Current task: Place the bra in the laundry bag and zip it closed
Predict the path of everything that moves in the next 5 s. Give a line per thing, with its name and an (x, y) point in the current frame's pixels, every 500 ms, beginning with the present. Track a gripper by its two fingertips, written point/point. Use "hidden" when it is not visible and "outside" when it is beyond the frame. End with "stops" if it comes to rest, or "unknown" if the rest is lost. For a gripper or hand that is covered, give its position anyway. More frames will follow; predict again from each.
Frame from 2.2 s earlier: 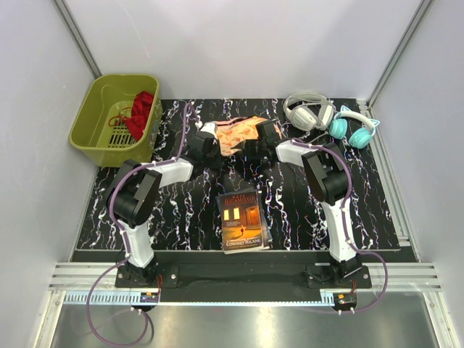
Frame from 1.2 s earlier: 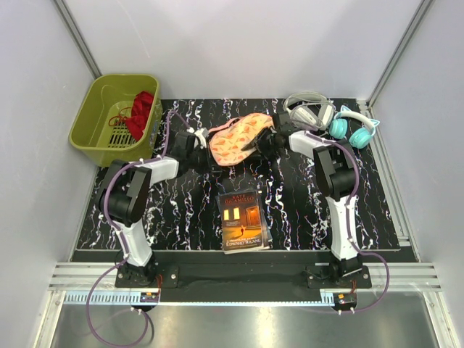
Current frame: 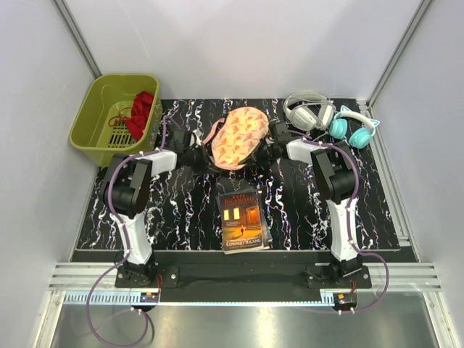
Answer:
peach patterned laundry bag: (239, 137) (230, 133) (232, 131) (227, 133) (224, 134) (225, 136) (226, 137) (229, 135) (235, 135) stops
robot's left gripper: (218, 170)/(218, 170) (216, 170)/(216, 170) (236, 166)/(236, 166) (216, 163)/(216, 163) (219, 161)/(219, 161) (236, 162)/(236, 162) (213, 157)/(213, 157) (212, 160)/(212, 160) (227, 163)/(227, 163) (232, 166)/(232, 166) (216, 167)/(216, 167)
robot's right gripper: (241, 165)/(241, 165) (239, 152)/(248, 163) (234, 155)/(240, 165) (238, 160)/(238, 160) (239, 146)/(247, 161) (237, 153)/(242, 162) (243, 155)/(243, 155) (250, 142)/(259, 158) (236, 148)/(245, 162) (235, 155)/(235, 155) (239, 152)/(240, 153)

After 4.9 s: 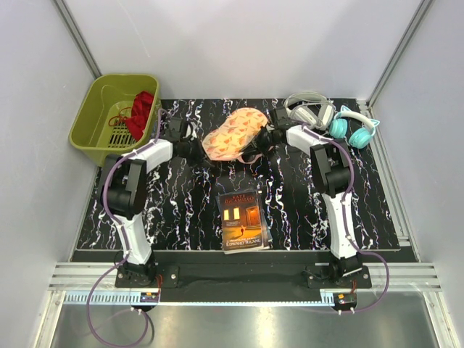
peach patterned laundry bag: (236, 136) (235, 134) (249, 137) (250, 137) (248, 136) (233, 136) (223, 135) stops
robot's left gripper: (214, 165)/(214, 165) (229, 167)/(229, 167) (237, 167)/(237, 167) (238, 167)/(238, 167) (238, 170)/(238, 170) (217, 168)/(217, 168) (231, 168)/(231, 168) (235, 164)/(235, 164) (219, 170)/(219, 170) (206, 167)/(213, 164) (222, 170)/(236, 171)
robot's right gripper: (241, 153)/(241, 153) (239, 148)/(253, 163) (243, 152)/(255, 167) (252, 155)/(267, 170) (239, 159)/(245, 167) (237, 163)/(237, 163) (233, 149)/(244, 163) (237, 155)/(244, 163) (243, 155)/(243, 155) (244, 151)/(255, 164) (267, 157)/(288, 166)

